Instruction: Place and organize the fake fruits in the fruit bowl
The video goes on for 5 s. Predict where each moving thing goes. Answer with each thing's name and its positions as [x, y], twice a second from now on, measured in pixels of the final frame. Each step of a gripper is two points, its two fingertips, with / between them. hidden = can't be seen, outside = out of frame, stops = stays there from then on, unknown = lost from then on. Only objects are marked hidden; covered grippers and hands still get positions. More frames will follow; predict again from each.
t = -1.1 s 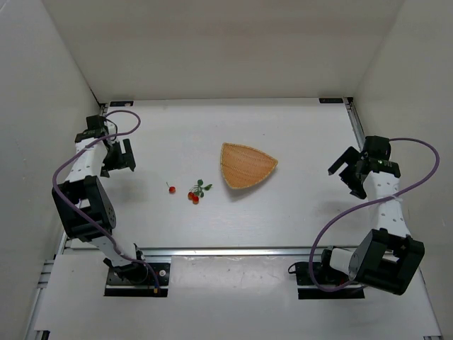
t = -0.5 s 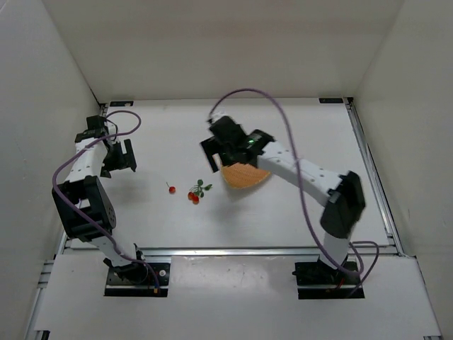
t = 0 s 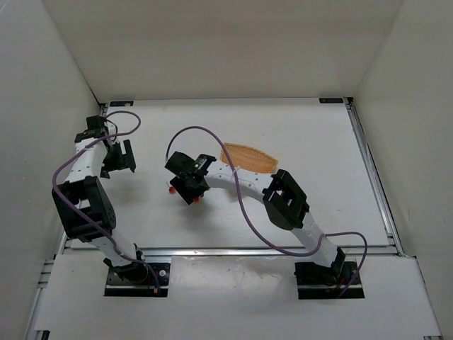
red berry sprig with green leaves: [198, 192] [198, 192] hidden hidden [199, 181] [199, 180] [200, 178] hidden [250, 165] stops
robot's left gripper: [111, 176]/[133, 171] [110, 177]/[132, 171] [110, 177]/[133, 172] [111, 179]/[133, 173] [111, 179]/[133, 174] [111, 181]/[134, 176] [114, 183]/[136, 179] [153, 172]/[172, 182] [165, 183]/[178, 192] [167, 190]/[178, 199] [169, 191]/[177, 197]
robot's right gripper: [191, 200]/[201, 191] [190, 202]/[198, 196] [192, 202]/[198, 197] [189, 195]/[198, 192] [191, 190]/[200, 187] [192, 186]/[198, 184] [194, 184]/[199, 182] [241, 165]/[247, 165] [240, 169]/[259, 170] [245, 173]/[264, 173] [247, 174]/[265, 174]

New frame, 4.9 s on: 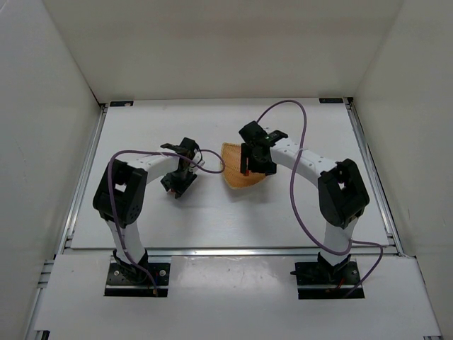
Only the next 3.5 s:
single red cherry with stem: [172, 189] [173, 189] [173, 189] hidden [241, 171] stops
robot's left gripper: [169, 191]/[177, 197] [172, 189]/[178, 194] [173, 188]/[177, 191] [215, 151]/[219, 154] [234, 158]/[247, 171] [177, 126]/[198, 136] [91, 164]/[115, 162] [96, 173]/[119, 169]
robot's right gripper: [247, 173]/[265, 174] [248, 175]/[266, 176] [250, 176]/[267, 176] [265, 167]/[283, 170] [301, 171]/[321, 180] [313, 173]/[334, 185] stops

